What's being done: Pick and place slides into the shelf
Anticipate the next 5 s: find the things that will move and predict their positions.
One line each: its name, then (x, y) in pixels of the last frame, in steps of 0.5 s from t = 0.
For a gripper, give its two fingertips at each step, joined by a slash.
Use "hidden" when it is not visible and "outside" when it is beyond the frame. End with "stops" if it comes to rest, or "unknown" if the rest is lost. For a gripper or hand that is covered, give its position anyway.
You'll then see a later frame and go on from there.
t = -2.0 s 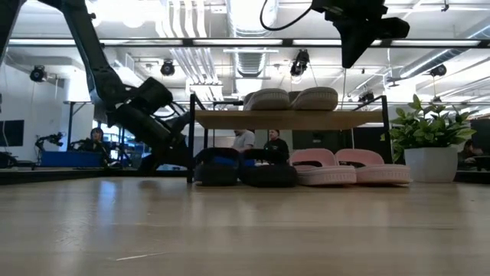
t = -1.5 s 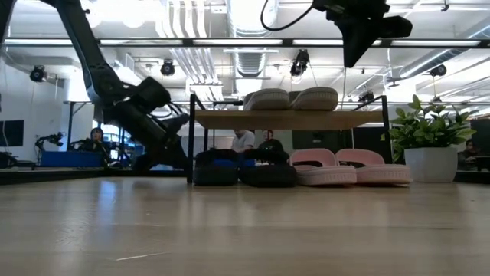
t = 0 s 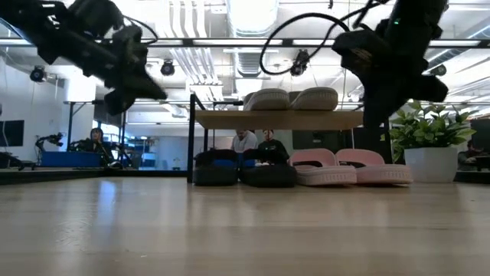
pink slide: (322, 168) (322, 168) (322, 168) (322, 168) (322, 168) (322, 168) (319, 168) (316, 168) (316, 168) (311, 167) (309, 167)
robot's left gripper: (166, 91)/(166, 91) (170, 84)/(170, 84) (199, 122)/(199, 122) (210, 166)/(210, 166) (203, 171)/(203, 171) (196, 159)/(196, 159) (166, 151)/(166, 151) stops
robot's right gripper: (365, 130)/(365, 130) (356, 148)/(356, 148) (339, 170)/(339, 170) (300, 159)/(300, 159) (296, 155)/(296, 155) (282, 159)/(282, 159) (268, 179)/(268, 179) (244, 180)/(244, 180) (300, 164)/(300, 164) (329, 186)/(329, 186) (308, 176)/(308, 176)

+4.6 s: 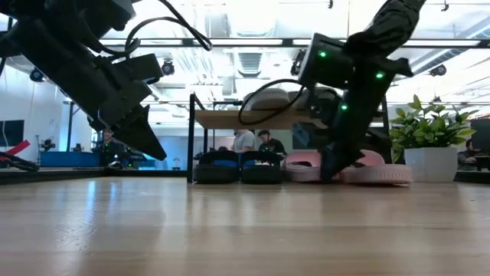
pink slide: (371, 167) (369, 167) (359, 167) (352, 167) stops
robot's left gripper: (163, 151)/(163, 151) (163, 151)/(163, 151) (163, 152)/(163, 152) (163, 152)/(163, 152) (163, 152)/(163, 152) (217, 99)/(217, 99) (219, 5)/(219, 5) outside outside (151, 40)/(151, 40) (139, 69)/(139, 69)
robot's right gripper: (325, 182)/(325, 182) (315, 176)/(315, 176) (397, 189)/(397, 189) (370, 179)/(370, 179) (363, 185)/(363, 185) (362, 114)/(362, 114) outside outside outside outside (422, 20)/(422, 20)

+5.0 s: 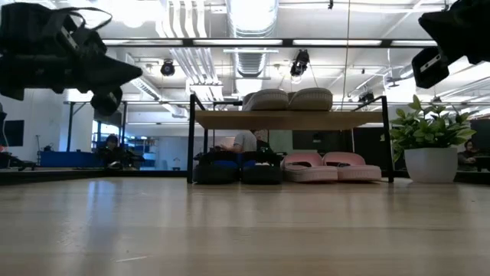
robot's left gripper: (139, 69)/(139, 69) (138, 75)/(138, 75) (140, 87)/(140, 87) (141, 75)/(141, 75) (125, 54)/(125, 54) stops
robot's right gripper: (422, 20)/(422, 20) (413, 34)/(413, 34) (412, 42)/(412, 42) (404, 47)/(404, 47) (404, 53)/(404, 53) stops

